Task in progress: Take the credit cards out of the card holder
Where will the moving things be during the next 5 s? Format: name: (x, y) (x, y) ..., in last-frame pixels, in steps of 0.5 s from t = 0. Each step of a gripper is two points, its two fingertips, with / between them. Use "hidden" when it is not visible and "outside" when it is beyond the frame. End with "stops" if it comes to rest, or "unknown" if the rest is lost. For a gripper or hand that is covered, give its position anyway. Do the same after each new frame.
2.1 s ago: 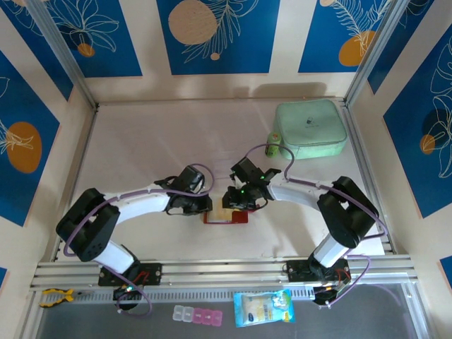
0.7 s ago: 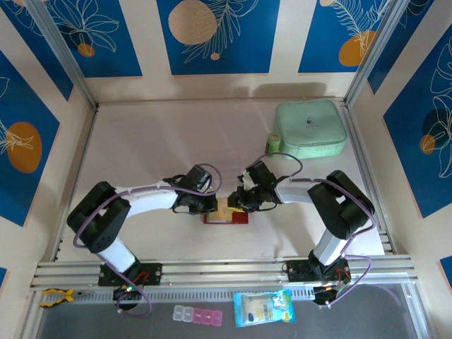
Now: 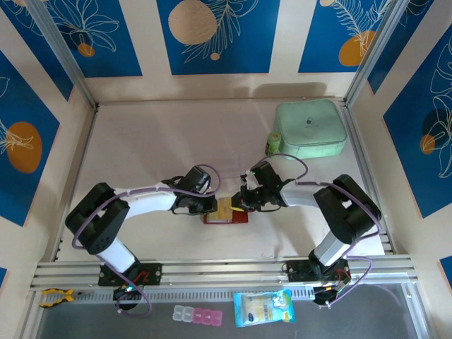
gold credit card: (225, 208) (236, 204) (232, 187) (229, 170) (228, 163) (230, 169) stops
robot's left gripper: (214, 210)/(216, 210) (213, 210)/(216, 209) (208, 203)/(214, 202) (199, 208)/(205, 206) (196, 211)/(201, 209) (195, 211)/(200, 209) (194, 209)/(200, 207) (194, 208)/(199, 206) (198, 209)/(203, 207) (205, 207)/(206, 207) (203, 209)/(204, 209)
robot's right gripper: (231, 206)/(231, 206) (240, 201)/(240, 201) (242, 181)/(242, 181) (231, 158)/(231, 158) (229, 161)/(229, 161) (231, 168)/(231, 168) (231, 170)/(231, 167) (231, 154)/(232, 150) (231, 165)/(233, 162) (226, 183)/(229, 182) (220, 195)/(223, 195)

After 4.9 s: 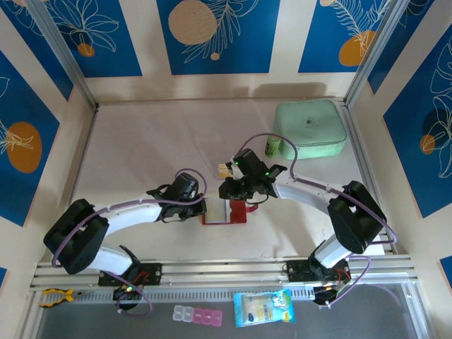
robot's left gripper: (203, 209)/(204, 208) (202, 211)/(203, 211) (202, 212)/(203, 212) (202, 212)/(203, 212) (202, 212)/(203, 212) (202, 212)/(203, 212) (206, 207)/(208, 206) (209, 208)/(210, 207) (212, 209)/(213, 209) (222, 204)/(223, 204) (231, 206)/(232, 206)
robot's right gripper: (221, 195)/(224, 195) (219, 197)/(224, 198) (216, 202)/(224, 204) (213, 206)/(221, 207) (216, 207)/(224, 208) (218, 208)/(227, 209) (219, 208)/(227, 209) (222, 208)/(228, 209) (223, 209)/(228, 209) (229, 201)/(234, 202) (242, 199)/(247, 201)

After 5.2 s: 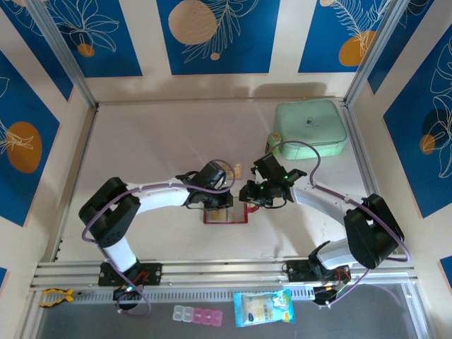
robot's left gripper: (230, 205)/(232, 205) (210, 205)/(213, 204) (208, 208)/(211, 207) (209, 208)/(212, 207) (208, 211)/(211, 210) (208, 210)/(210, 210) (208, 211)/(210, 210) (208, 211)/(210, 211) (208, 211)/(210, 211) (208, 211)/(210, 211) (210, 207)/(212, 207)
robot's right gripper: (242, 199)/(247, 201) (232, 208)/(237, 209) (231, 209)/(235, 210) (230, 207)/(234, 208) (225, 206)/(229, 207) (221, 204)/(226, 206) (221, 206)/(225, 207) (219, 208)/(223, 209) (221, 208)/(226, 208) stops

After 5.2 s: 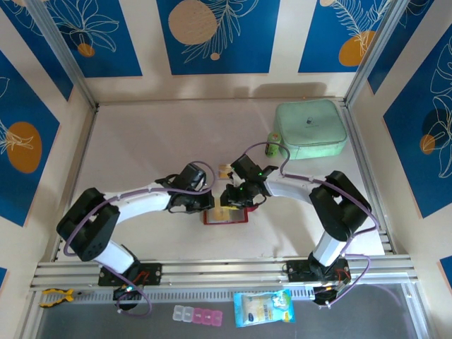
gold credit card: (221, 209) (222, 209) (222, 209) (222, 209) (222, 209) (222, 209) (222, 209) (226, 208) (230, 208) stops
robot's right gripper: (223, 205)/(228, 206) (224, 205)/(230, 206) (224, 206)/(229, 208) (224, 206)/(230, 208) (225, 207)/(230, 208) (226, 208)/(229, 209) (227, 207)/(229, 208) (232, 206)/(233, 206) (236, 206)/(237, 207) stops

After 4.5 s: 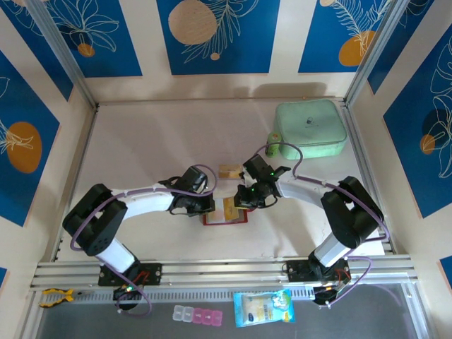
gold credit card: (231, 208) (231, 208) (231, 208) (230, 208) (233, 202) (236, 188) (234, 175) (232, 173) stops
robot's left gripper: (213, 210)/(213, 210) (213, 210)/(213, 210) (213, 210)/(213, 210) (213, 210)/(213, 210) (212, 210)/(213, 210) (210, 209)/(214, 208) (203, 208)/(207, 207) (198, 209)/(202, 208) stops
robot's right gripper: (237, 205)/(238, 206) (237, 205)/(238, 205) (233, 206)/(236, 206) (233, 206)/(234, 206) (237, 201)/(237, 201) (240, 188)/(241, 187) (240, 173)/(240, 173) (234, 159)/(234, 159) (233, 164)/(233, 163) (235, 167)/(235, 164) (229, 174)/(230, 172)

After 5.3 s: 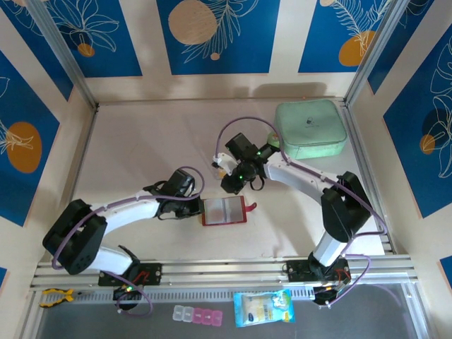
robot's right gripper: (226, 187)/(227, 186) (228, 196)/(230, 196) (224, 197)/(226, 197) (223, 200)/(225, 200) (223, 201)/(225, 201) (221, 202)/(225, 202) (214, 204)/(221, 205) (214, 208)/(221, 209) (217, 209)/(223, 210) (219, 208)/(225, 209) (221, 208)/(227, 209)

